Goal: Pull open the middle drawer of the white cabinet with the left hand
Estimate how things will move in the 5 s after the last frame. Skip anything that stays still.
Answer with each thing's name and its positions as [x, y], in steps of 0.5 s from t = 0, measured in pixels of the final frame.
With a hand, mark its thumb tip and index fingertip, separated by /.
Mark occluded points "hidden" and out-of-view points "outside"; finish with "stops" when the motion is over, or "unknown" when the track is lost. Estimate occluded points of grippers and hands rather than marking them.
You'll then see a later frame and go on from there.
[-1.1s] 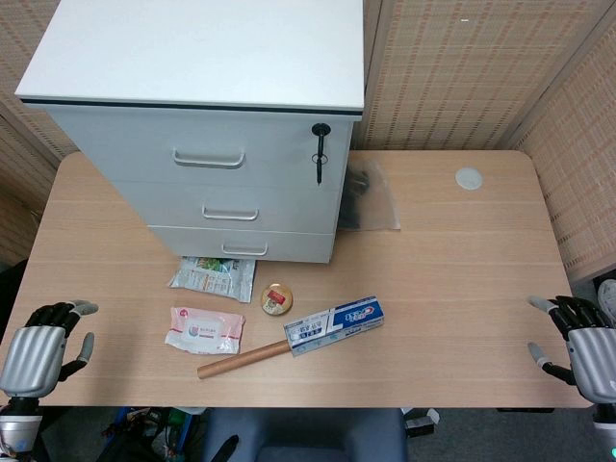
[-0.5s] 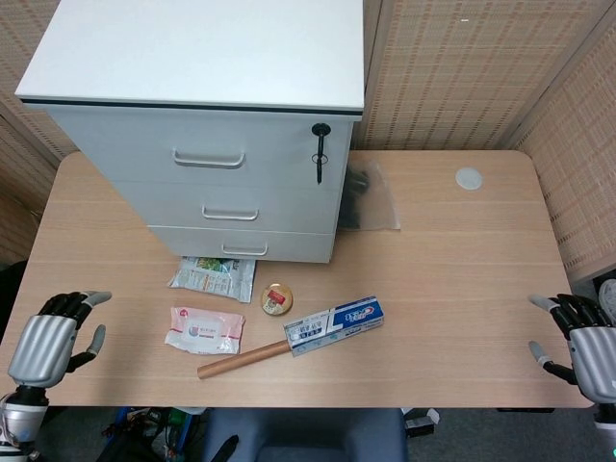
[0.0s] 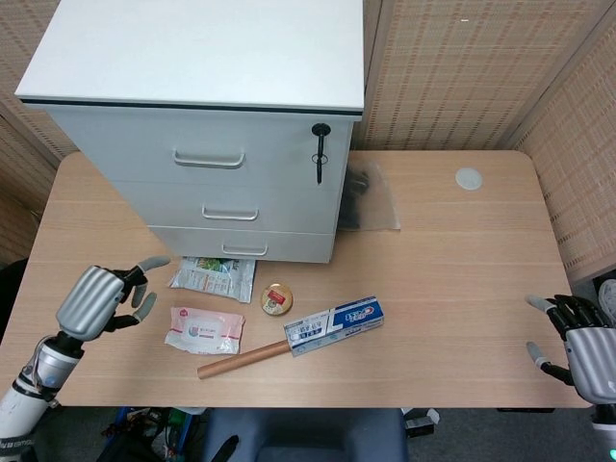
white cabinet drawer with handle: [228, 207] [228, 207] [228, 207] [228, 207] [227, 211] [225, 221] [223, 232] [220, 243] [218, 250] stops
left robot hand: [154, 295]/[169, 260] [192, 264]/[220, 232] [203, 245]/[232, 212] [207, 243]/[235, 212] [205, 248]/[234, 219] [202, 271]/[232, 242] [199, 293]/[232, 265] [195, 314]/[229, 287] [179, 323]/[213, 301] [135, 328]/[160, 319] [93, 327]/[104, 332]
right robot hand: [528, 343]/[526, 298] [531, 343]/[529, 298] [537, 345]/[537, 300] [540, 345]/[540, 301] [542, 346]/[541, 301] [540, 346]/[540, 302] [541, 346]/[541, 301] [542, 347]/[541, 302] [542, 347]/[542, 303] [539, 344]/[539, 301] [536, 343]/[534, 298]

